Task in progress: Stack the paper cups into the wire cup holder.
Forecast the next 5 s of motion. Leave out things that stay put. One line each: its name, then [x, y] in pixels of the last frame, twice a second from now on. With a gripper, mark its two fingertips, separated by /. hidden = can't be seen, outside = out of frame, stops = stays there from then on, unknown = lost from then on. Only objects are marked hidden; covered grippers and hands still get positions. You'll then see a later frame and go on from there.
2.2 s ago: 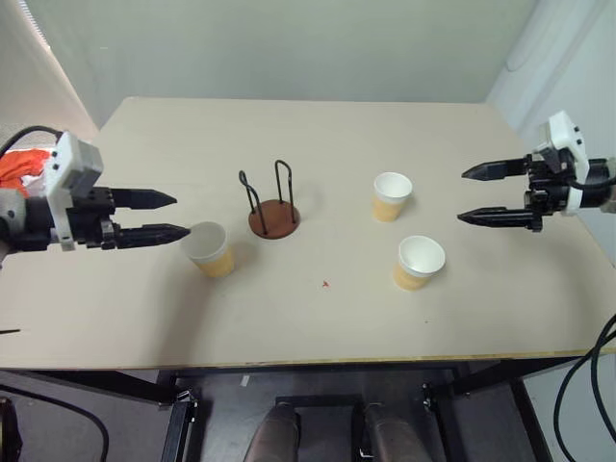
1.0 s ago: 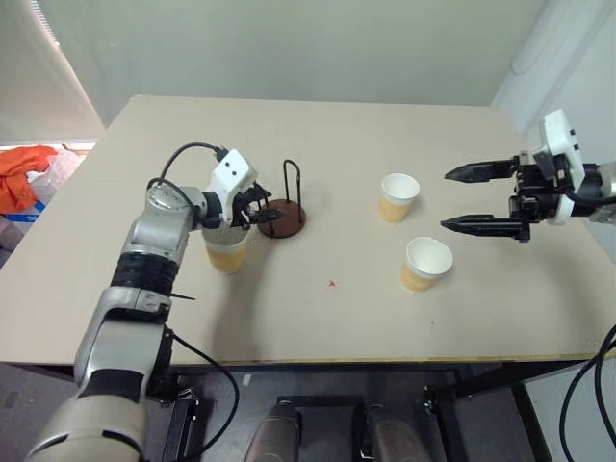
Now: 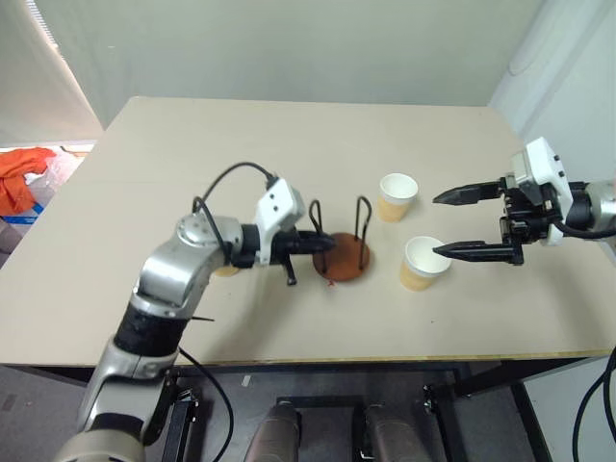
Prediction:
wire cup holder with brown base: [342, 244] [344, 263] [340, 277] [338, 278] [336, 279] [333, 280] stops
tan and white paper cup: [423, 263] [423, 263] [423, 263] [424, 264] [423, 257] [393, 231] [347, 227] [336, 251] [329, 265] stops
tan and white paper cup: [395, 197] [395, 197] [395, 197] [395, 197] [395, 197] [392, 197] [389, 197] [389, 197] [389, 197] [389, 197] [380, 177]
tan and white paper cup: [219, 248] [219, 248] [219, 248] [216, 249] [213, 249] [210, 251] [205, 253] stops
left gripper: [333, 240]/[335, 244] [333, 252]/[341, 270] [322, 257]/[338, 293] [286, 226]/[299, 276] [262, 207]/[273, 263] [254, 203]/[267, 258] [243, 198]/[257, 252] [232, 170]/[253, 221] [231, 159]/[256, 207] [244, 172]/[269, 218] [247, 184]/[270, 232]
right gripper: [432, 200]/[432, 249] [433, 212]/[432, 259] [435, 226]/[434, 270] [430, 252]/[431, 290] [427, 261]/[424, 285] [407, 236]/[398, 251] [366, 221]/[362, 242] [353, 191]/[360, 230] [356, 176]/[365, 221] [381, 184]/[378, 214] [382, 176]/[378, 190]

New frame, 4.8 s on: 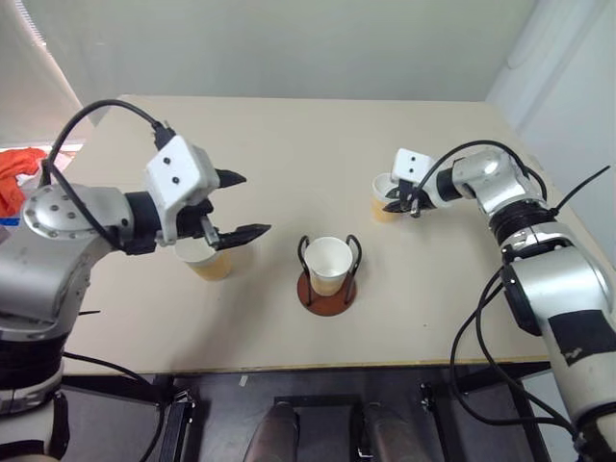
tan and white paper cup: [329, 265] [329, 265] [322, 267] [322, 267] [322, 267] [322, 267] [324, 266] [328, 265] [330, 265] [336, 267] [344, 269]
tan and white paper cup: [389, 197] [368, 147] [342, 216] [333, 234] [324, 253] [321, 261] [323, 260] [328, 259] [330, 259] [336, 261] [344, 264]
tan and white paper cup: [205, 253] [205, 253] [199, 253] [197, 254] [195, 254] [194, 254] [196, 251] [200, 242] [297, 141] [329, 199] [341, 220]
left gripper: [247, 180]/[272, 226] [246, 190]/[266, 240] [246, 212]/[258, 266] [223, 214]/[236, 267] [201, 215]/[213, 267] [202, 232]/[203, 282] [208, 241]/[206, 277] [209, 247]/[211, 261] [285, 147]/[298, 167] [321, 202]/[326, 220] [332, 224]/[333, 241]
right gripper: [385, 195]/[382, 209] [378, 148]/[371, 162] [359, 216]/[359, 232] [345, 213]/[358, 243] [332, 211]/[357, 254] [328, 172]/[345, 225] [346, 173]/[352, 225] [377, 190]/[381, 242] [432, 194]/[431, 249] [453, 196]/[442, 250] [473, 214]/[457, 269]

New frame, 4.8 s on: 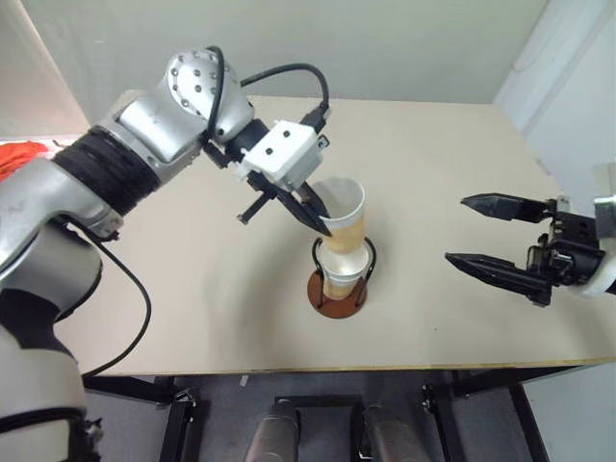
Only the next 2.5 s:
wire cup holder with brown base: [341, 282] [341, 282] [341, 282] [332, 282] [325, 282] [325, 282]
tan and white paper cup: [344, 269] [344, 269] [344, 269] [333, 269] [325, 269] [325, 269]
tan and white paper cup: [344, 264] [344, 264] [344, 264] [333, 264] [325, 264] [325, 264]
tan and white paper cup: [339, 215] [343, 229] [344, 235] [334, 249] [326, 259] [324, 257]
left gripper: [330, 218]/[332, 236] [335, 232]/[335, 248] [334, 238]/[333, 253] [291, 223]/[284, 254] [239, 217]/[231, 259] [165, 241]/[174, 276]
right gripper: [460, 201]/[445, 255] [492, 234]/[476, 290] [502, 245]/[486, 300] [477, 222]/[465, 271] [454, 202]/[446, 246] [445, 199]/[441, 240]

